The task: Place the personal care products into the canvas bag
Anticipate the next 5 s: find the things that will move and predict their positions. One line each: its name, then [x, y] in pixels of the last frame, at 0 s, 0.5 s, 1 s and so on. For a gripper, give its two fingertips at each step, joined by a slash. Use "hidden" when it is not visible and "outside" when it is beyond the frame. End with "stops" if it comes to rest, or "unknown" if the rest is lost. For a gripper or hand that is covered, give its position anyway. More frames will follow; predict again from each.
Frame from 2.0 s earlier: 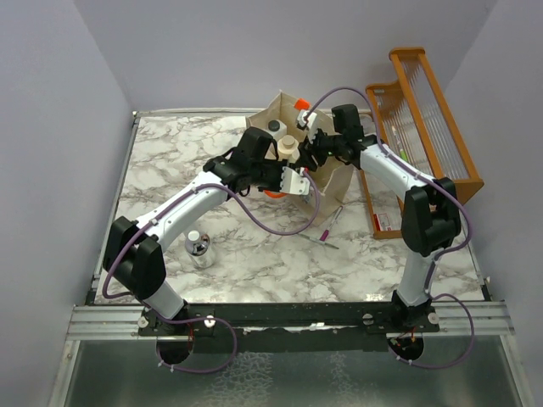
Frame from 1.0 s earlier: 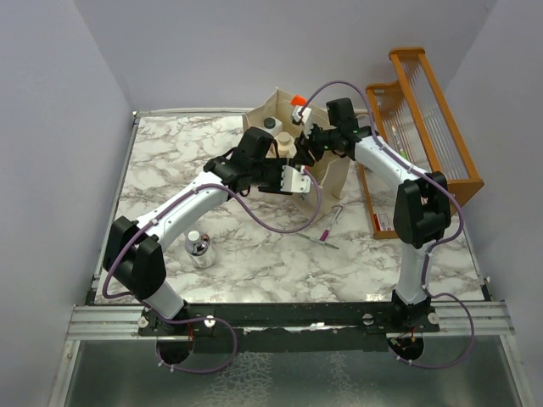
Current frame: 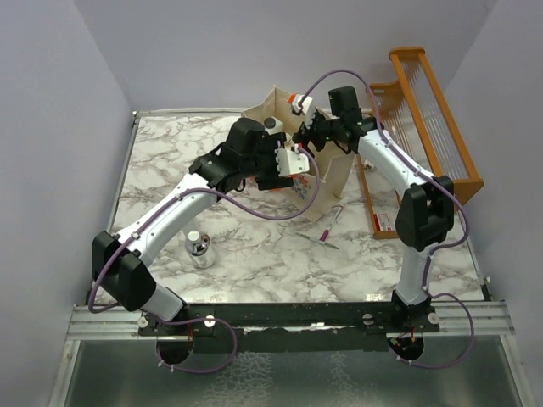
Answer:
translucent white bottle with dark cap: [185, 217] [185, 217] [185, 217] [185, 217] [185, 217] [195, 217] [247, 218] [260, 220] stops
left gripper: [287, 139]/[293, 183] [254, 129]/[268, 174] [210, 140]/[225, 172] [186, 174]/[211, 185] [173, 198]/[203, 193] [186, 209]/[211, 196] [237, 215]/[256, 203] [251, 220]/[273, 209] [242, 219]/[272, 207] [202, 142]/[223, 162] [192, 137]/[213, 155]
right gripper: [294, 137]/[312, 152] [297, 133]/[319, 145] [299, 136]/[323, 148] [298, 145]/[323, 156] [298, 151]/[322, 161] [298, 153]/[323, 163] [300, 153]/[326, 164] [303, 157]/[327, 169] [300, 156]/[327, 168] [276, 184]/[304, 193] [257, 201]/[285, 214]

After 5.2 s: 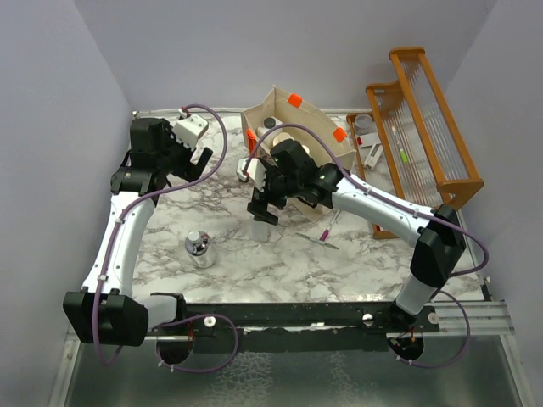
translucent white bottle with dark cap: [260, 220] [260, 220] [260, 220] [260, 213] [261, 195] [276, 149] [318, 142] [318, 152] [317, 162] [316, 170] [315, 174]
left gripper: [188, 136]/[210, 152] [188, 136]/[210, 152] [189, 137]/[211, 154] [190, 137]/[211, 152] [192, 132]/[211, 142] [197, 129]/[214, 137] [237, 116]/[263, 162] [264, 145]/[278, 176] [291, 174]/[292, 190] [297, 185]/[296, 192] [298, 184]/[297, 189]
right gripper: [249, 208]/[277, 222] [248, 212]/[276, 227] [247, 210]/[275, 227] [251, 203]/[274, 220] [260, 185]/[275, 203] [279, 142]/[293, 162] [309, 128]/[326, 143] [310, 139]/[327, 153] [310, 150]/[327, 162] [310, 160]/[326, 172] [307, 161]/[323, 174]

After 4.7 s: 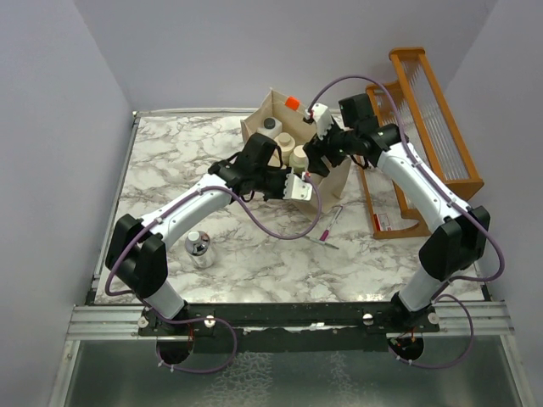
left gripper: [297, 187]/[296, 192] [299, 182]/[298, 187] [300, 181]/[299, 186] [302, 175]/[301, 180] [302, 175]/[301, 180] [302, 176]/[301, 181] [302, 176]/[301, 181] [302, 176]/[301, 181] [302, 175]/[301, 181] [284, 171]/[285, 197] [261, 165]/[264, 217]
right gripper: [309, 163]/[325, 175] [306, 160]/[322, 173] [304, 159]/[320, 172] [308, 161]/[325, 171] [310, 161]/[326, 170] [310, 161]/[326, 170] [302, 156]/[326, 170] [296, 152]/[325, 168] [297, 136]/[319, 158] [301, 134]/[321, 155] [307, 136]/[326, 153]

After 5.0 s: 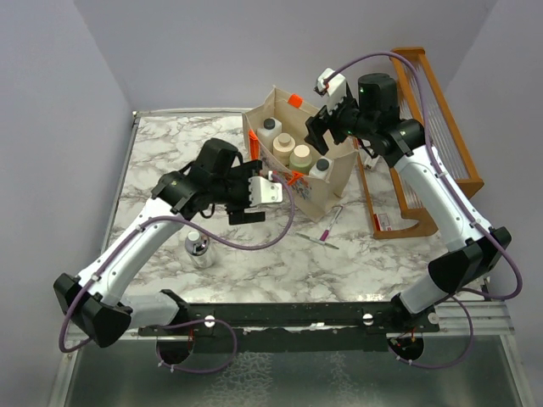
shiny silver bottle: [199, 249] [199, 249] [199, 249] [199, 249] [199, 249] [206, 234] [215, 215] [233, 199] [248, 180] [261, 161] [274, 142]
left gripper: [260, 165]/[264, 217] [223, 206]/[239, 223] [186, 247]/[214, 230] [189, 244]/[209, 232] [191, 242]/[206, 234] [197, 226]/[211, 219] [204, 207]/[218, 199] [223, 189]/[237, 183] [240, 169]/[255, 164] [254, 149]/[269, 143] [267, 127]/[282, 122]
right gripper: [307, 136]/[326, 153] [307, 137]/[326, 154] [307, 138]/[327, 155] [306, 142]/[327, 158] [306, 143]/[327, 159] [308, 144]/[328, 160] [310, 146]/[329, 162] [317, 146]/[336, 165] [326, 142]/[343, 165] stops

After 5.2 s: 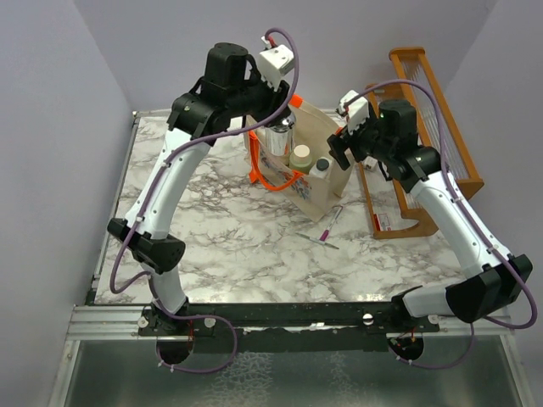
shiny silver bottle: [279, 135] [295, 138] [309, 141] [315, 145] [320, 149] [322, 150] [325, 150] stops
left gripper: [272, 119]/[288, 114] [289, 121]/[304, 117] [303, 125]/[317, 121] [309, 128]/[323, 124] [313, 131]/[327, 127] [316, 131]/[330, 127] stops
right gripper: [330, 142]/[345, 169] [333, 153]/[352, 174] [336, 167]/[360, 179] [338, 167]/[356, 174] [339, 165]/[350, 168] [341, 163]/[350, 166] [343, 161]/[350, 165] [344, 159]/[351, 163] [345, 157]/[352, 160] [345, 158]/[348, 169] [344, 159]/[344, 181]

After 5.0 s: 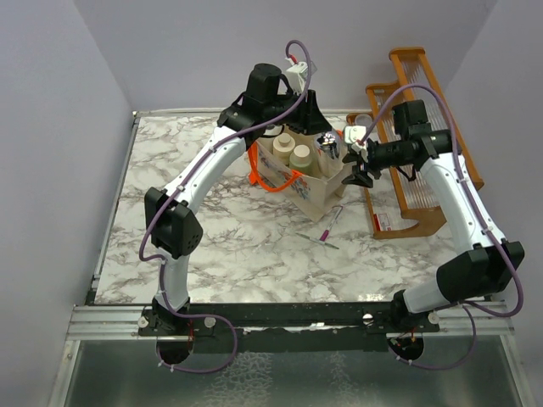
left gripper: [318, 133]/[332, 128] [319, 133]/[332, 128] [319, 133]/[333, 128] [320, 135]/[334, 130] [322, 136]/[335, 131] [327, 141]/[341, 135] [328, 141]/[342, 135] [323, 141]/[337, 136] [320, 146]/[334, 140] [321, 152]/[335, 146] [323, 157]/[336, 151]
right gripper: [344, 159]/[344, 181] [336, 167]/[336, 186] [328, 174]/[329, 191] [330, 174]/[330, 185] [332, 174]/[332, 180] [332, 178]/[332, 183] [333, 178]/[333, 183] [333, 177]/[333, 182] [334, 176]/[334, 181] [331, 178]/[331, 183] [328, 181]/[328, 187]

